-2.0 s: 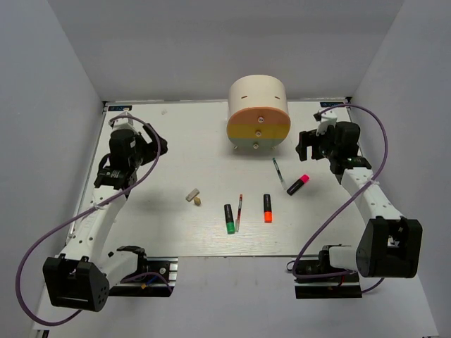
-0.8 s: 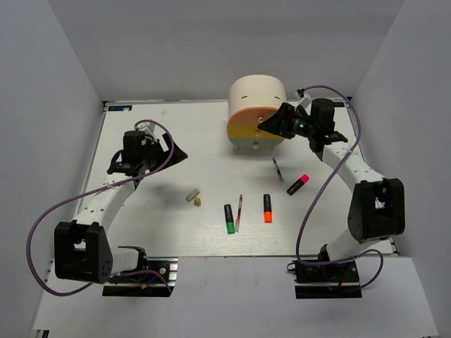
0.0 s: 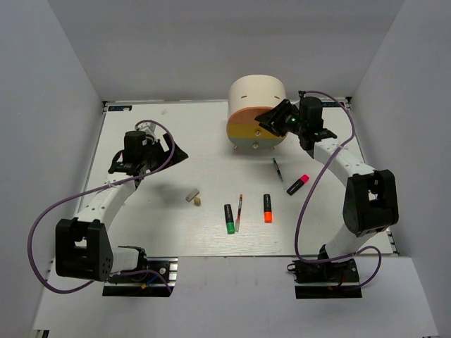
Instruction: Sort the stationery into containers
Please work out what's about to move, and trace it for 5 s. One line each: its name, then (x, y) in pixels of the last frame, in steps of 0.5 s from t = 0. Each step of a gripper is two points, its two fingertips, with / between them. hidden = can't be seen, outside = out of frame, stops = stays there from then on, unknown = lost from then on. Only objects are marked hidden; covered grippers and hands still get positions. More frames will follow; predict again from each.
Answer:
grey rectangular eraser: (192, 194) (192, 194) (192, 194) (192, 194) (192, 194) (192, 194) (192, 194) (209, 153) (232, 115) (248, 106) hidden
orange drawer: (259, 116) (259, 116) (258, 116) (258, 123) stops
robot's left gripper: (170, 163)/(187, 156) (171, 167)/(187, 160) (174, 169)/(190, 162) (184, 181)/(200, 174) (189, 185)/(203, 181) (187, 190)/(199, 189) (192, 193)/(198, 194) (205, 158)/(209, 158) (232, 99)/(236, 99) (249, 102)/(253, 102) (252, 105)/(265, 106)
robot's right gripper: (257, 118)/(260, 123) (258, 117)/(262, 122) (258, 117)/(260, 120) (259, 129)/(261, 132) (256, 135)/(263, 144) (257, 151)/(265, 159) (258, 149)/(266, 155) (260, 150)/(270, 145) (272, 156)/(272, 156) (273, 159)/(273, 159) (269, 164)/(273, 160)

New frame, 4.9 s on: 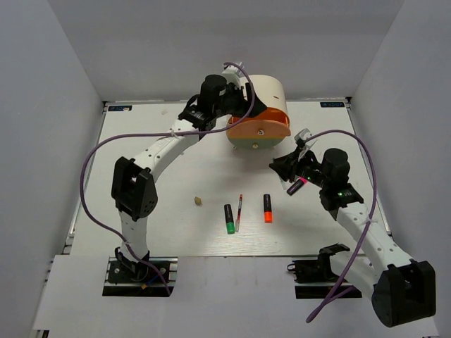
small tan eraser: (197, 201) (197, 201) (197, 201) (197, 201) (197, 201) hidden (202, 192) (221, 138) hidden hidden hidden
robot's left gripper: (252, 105)/(265, 107) (230, 100)/(250, 102) (165, 183)/(186, 173) (150, 201)/(168, 186) (149, 205)/(167, 191) (152, 206)/(170, 192) (160, 204)/(177, 192) (189, 197)/(202, 192) (202, 198)/(217, 193) (206, 199)/(221, 194) (217, 202)/(230, 198)
robot's right gripper: (270, 163)/(273, 160) (250, 176)/(252, 160) (214, 197)/(214, 184) (198, 211)/(200, 197) (199, 205)/(200, 200) (194, 201)/(195, 196) (197, 196)/(197, 194) (219, 134)/(220, 132) (254, 104)/(255, 103) (261, 114)/(264, 110) (268, 111)/(268, 111)

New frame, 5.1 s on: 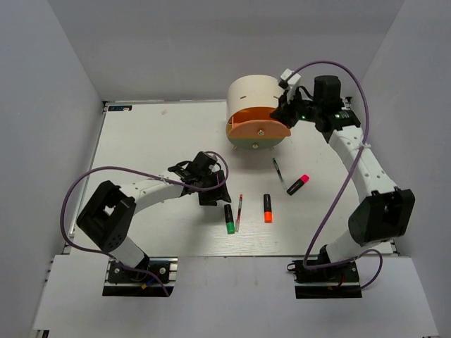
orange drawer: (259, 125) (259, 125) (259, 120) stops
robot's left gripper: (217, 204)/(230, 201) (220, 210)/(233, 207) (217, 210)/(233, 207) (218, 209)/(234, 206) (218, 209)/(234, 206) (218, 209)/(233, 206) (217, 209)/(233, 206) (217, 210)/(232, 207) (219, 209)/(235, 206) (220, 209)/(234, 207) (224, 210)/(233, 209)
robot's right gripper: (269, 115)/(269, 115) (266, 141)/(266, 141) (268, 127)/(268, 127) (266, 121)/(266, 121) (256, 155)/(267, 150) (257, 138)/(266, 142) (253, 133)/(260, 138) (254, 132)/(257, 135) (255, 141)/(258, 143) (256, 147)/(261, 152) (253, 149)/(264, 157)

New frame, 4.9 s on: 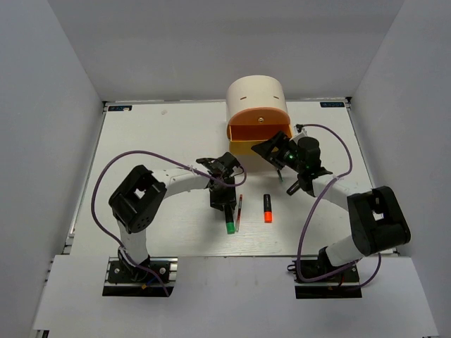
green-capped highlighter: (229, 219) (230, 214) (250, 160) (252, 123) hidden hidden (247, 134) stops
orange-capped highlighter: (268, 208) (268, 208) (268, 208) (268, 208) (268, 208) (268, 208) (268, 208) (268, 208) (268, 208) (270, 207) (251, 146)
robot's left gripper: (223, 209)/(234, 208) (225, 210)/(231, 210) (245, 150)/(252, 149) (246, 109)/(253, 109) (245, 112)/(253, 113) (238, 111)/(259, 111) (206, 139)/(225, 136) (196, 173)/(213, 168) (192, 179)/(210, 173) stops
robot's right gripper: (253, 147)/(263, 155) (259, 158)/(271, 161) (274, 168)/(274, 168) (274, 174)/(274, 174) (271, 177)/(280, 168) (272, 181)/(278, 173) (265, 201)/(274, 190) (262, 201)/(276, 192) (261, 202)/(271, 196) (262, 201)/(266, 198) (241, 145)/(244, 140)

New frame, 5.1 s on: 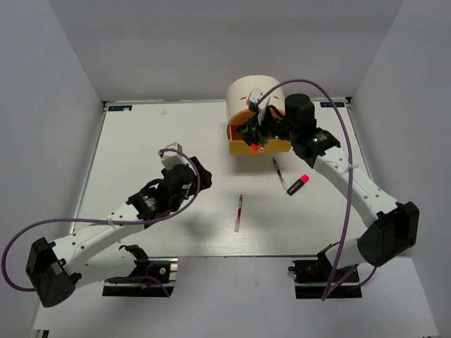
orange-capped highlighter: (249, 139) (229, 121) (238, 118) (248, 125) (257, 135) stops
robot's left gripper: (192, 179)/(209, 173) (191, 180)/(208, 174) (189, 181)/(206, 175) (189, 181)/(207, 175) (190, 180)/(207, 174) (190, 180)/(207, 174) (196, 179)/(213, 173) (208, 183)/(224, 179) (207, 186)/(223, 182) stops
robot's right gripper: (237, 132)/(240, 126) (218, 118)/(218, 112) (224, 115)/(224, 109) (241, 126)/(241, 120) (247, 135)/(246, 123) (250, 119)/(250, 119) (281, 137)/(281, 137) (301, 189)/(303, 169) (303, 193)/(298, 174) (299, 191)/(293, 179) (297, 188)/(294, 183)

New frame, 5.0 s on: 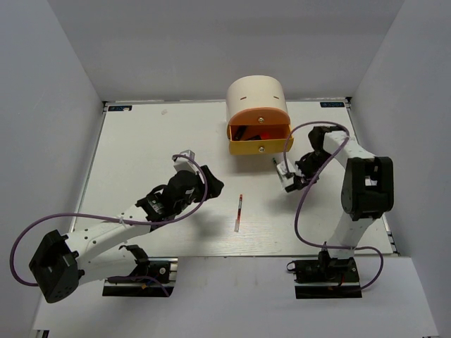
pink-capped highlighter: (297, 183) (273, 128) (261, 118) (271, 129) hidden hidden hidden hidden hidden hidden hidden
yellow drawer: (260, 139) (260, 139) (260, 139) (260, 139) (260, 139) (259, 137) (259, 132) (259, 130) (259, 130) (259, 130) (264, 127)
robot's left gripper: (206, 187)/(222, 183) (207, 186)/(223, 183) (207, 186)/(223, 183) (207, 186)/(223, 183) (207, 186)/(223, 183) (207, 186)/(223, 183) (208, 190)/(225, 187) (223, 189)/(236, 188) (227, 199)/(240, 200) (222, 199)/(236, 200) (219, 199)/(234, 200)
robot's right gripper: (297, 188)/(294, 183) (269, 131)/(269, 125) (257, 121)/(258, 114) (257, 129)/(259, 116) (257, 139)/(257, 139) (256, 151)/(256, 151) (258, 137)/(258, 137) (255, 155)/(261, 134) (263, 159)/(271, 156) (255, 153)/(265, 159) (254, 141)/(259, 146)

